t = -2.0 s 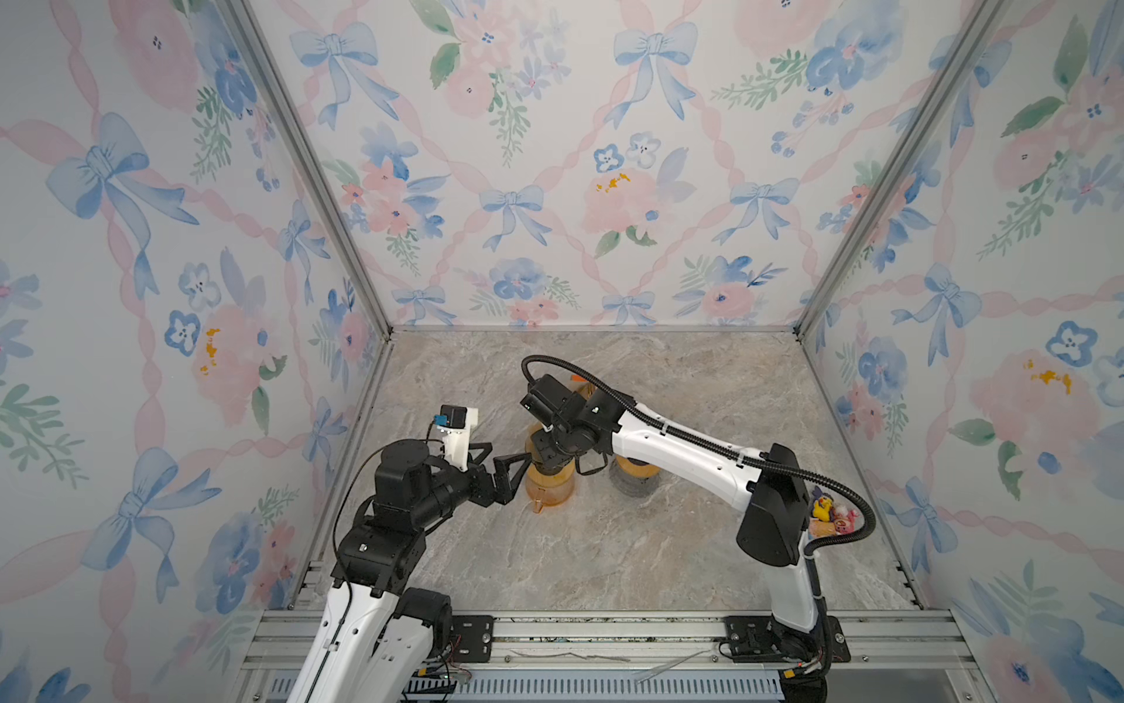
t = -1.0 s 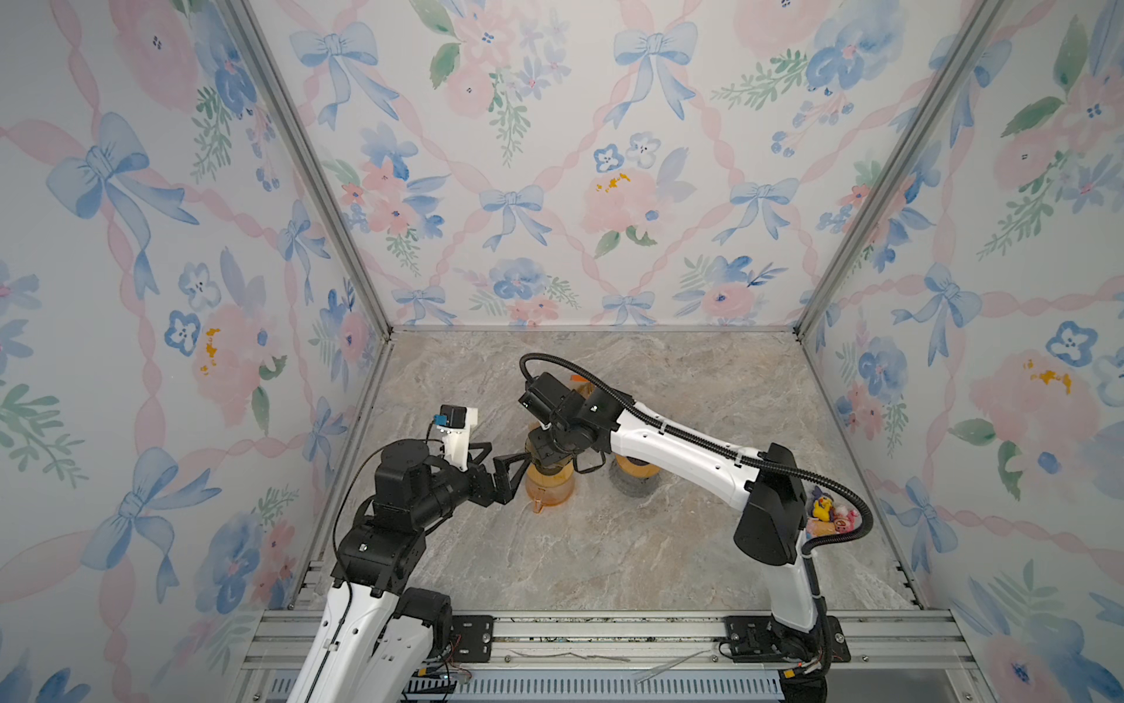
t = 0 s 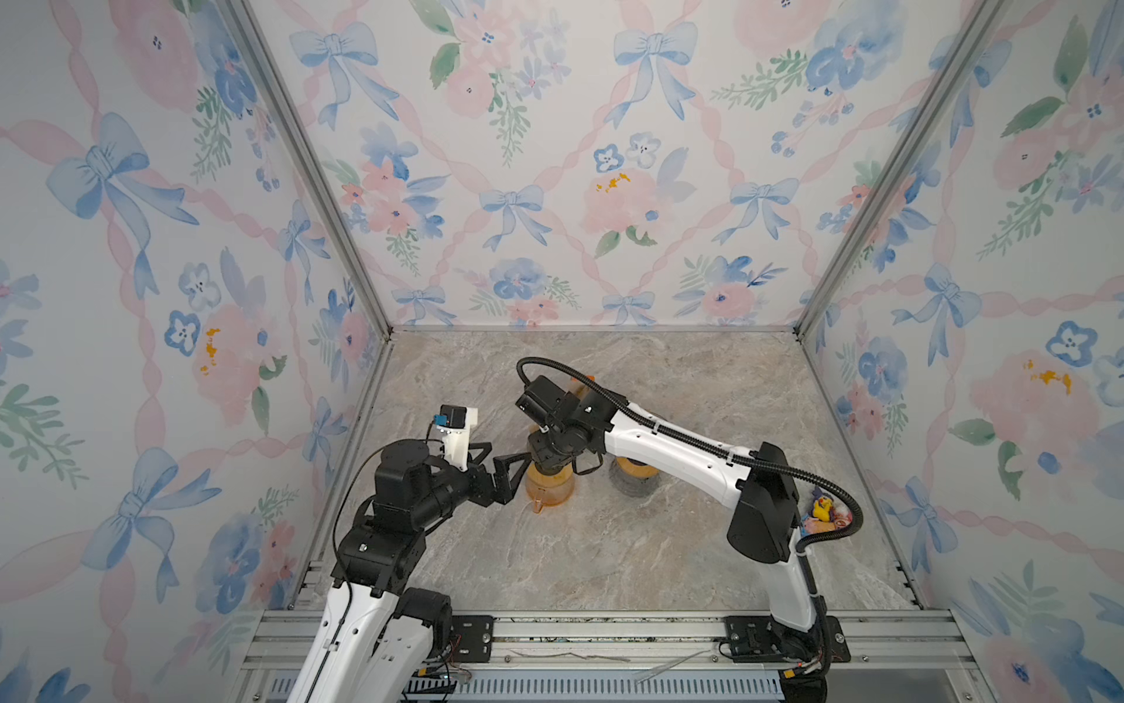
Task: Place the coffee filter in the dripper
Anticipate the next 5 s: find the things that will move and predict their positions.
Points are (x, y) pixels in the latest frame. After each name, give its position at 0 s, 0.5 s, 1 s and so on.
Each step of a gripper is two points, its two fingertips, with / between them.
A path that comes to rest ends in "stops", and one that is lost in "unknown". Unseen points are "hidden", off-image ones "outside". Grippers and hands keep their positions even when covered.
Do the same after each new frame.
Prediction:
robot's left gripper: (492, 446)/(530, 456) (492, 446)/(530, 456) (491, 447)/(530, 452) (498, 434)/(532, 433) (512, 449)/(541, 448) stops
robot's right gripper: (541, 451)/(555, 444) (542, 438)/(553, 432) (584, 467)/(602, 457) (589, 470)/(612, 459) (590, 465)/(616, 454) (564, 439)/(592, 427) (556, 440)/(583, 428) stops

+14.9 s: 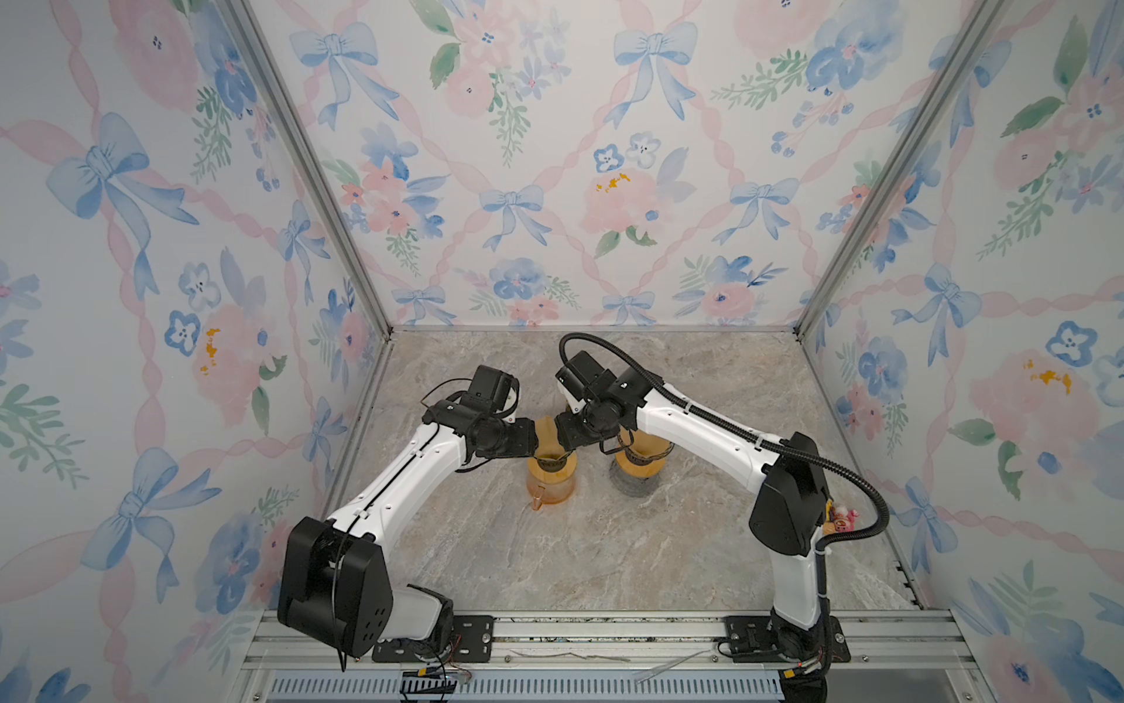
robot's left gripper: (513, 446)/(538, 444) (513, 446)/(538, 444) (513, 446)/(538, 445) (514, 446)/(538, 445) (514, 446)/(538, 445) (514, 446)/(538, 445) (516, 444)/(544, 442) (521, 432)/(550, 431) (570, 409)/(600, 414) (609, 418)/(638, 426) (602, 422)/(630, 430)
robot's right gripper: (560, 440)/(585, 432) (563, 443)/(588, 435) (563, 443)/(588, 435) (560, 438)/(585, 430) (564, 440)/(588, 432) (563, 442)/(588, 433) (564, 431)/(589, 423) (582, 433)/(608, 425) (638, 418)/(668, 413) (669, 434)/(701, 433) (657, 436)/(688, 436)

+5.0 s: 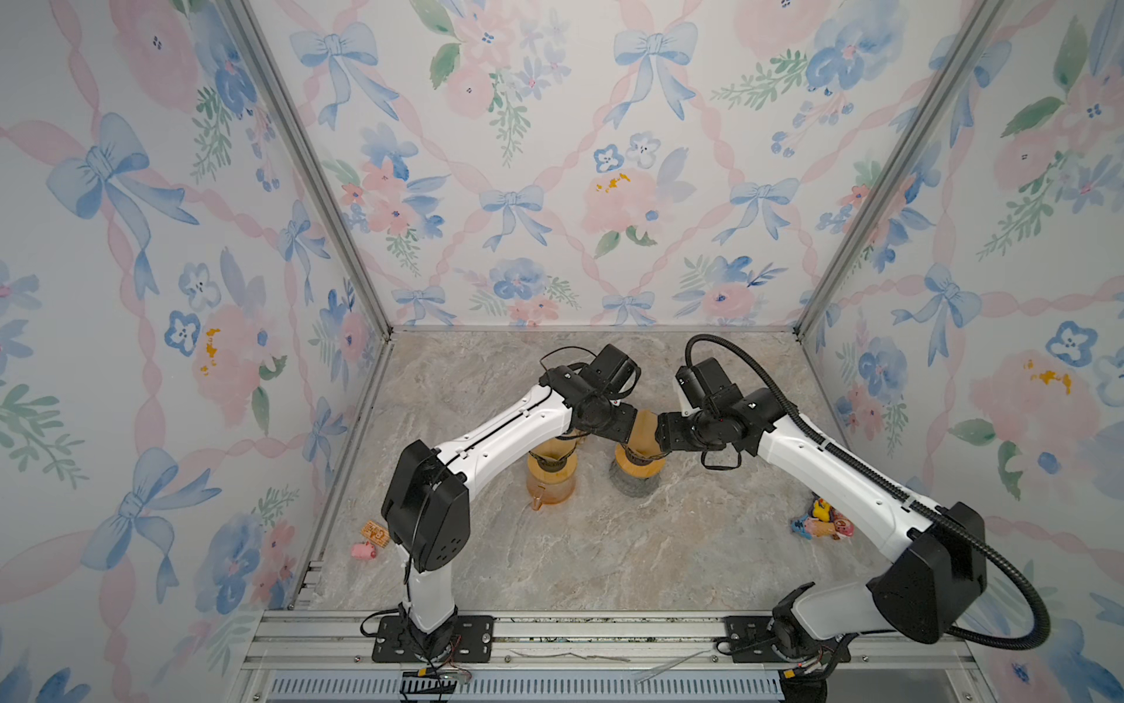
robot's left gripper: (602, 422)/(630, 430) (601, 425)/(629, 433) (601, 425)/(628, 433) (602, 425)/(629, 433) (602, 425)/(630, 433) (603, 423)/(633, 431) (605, 406)/(637, 414) (559, 399)/(607, 410) (470, 409)/(518, 409) (429, 437)/(476, 427) (425, 441)/(472, 436)
robot's right gripper: (657, 436)/(688, 436) (656, 437)/(687, 437) (657, 439)/(688, 438) (655, 435)/(685, 435) (654, 440)/(685, 440) (654, 435)/(684, 435) (665, 423)/(696, 423) (672, 427)/(715, 424) (695, 426)/(743, 422) (707, 433)/(757, 431) (719, 429)/(770, 430)

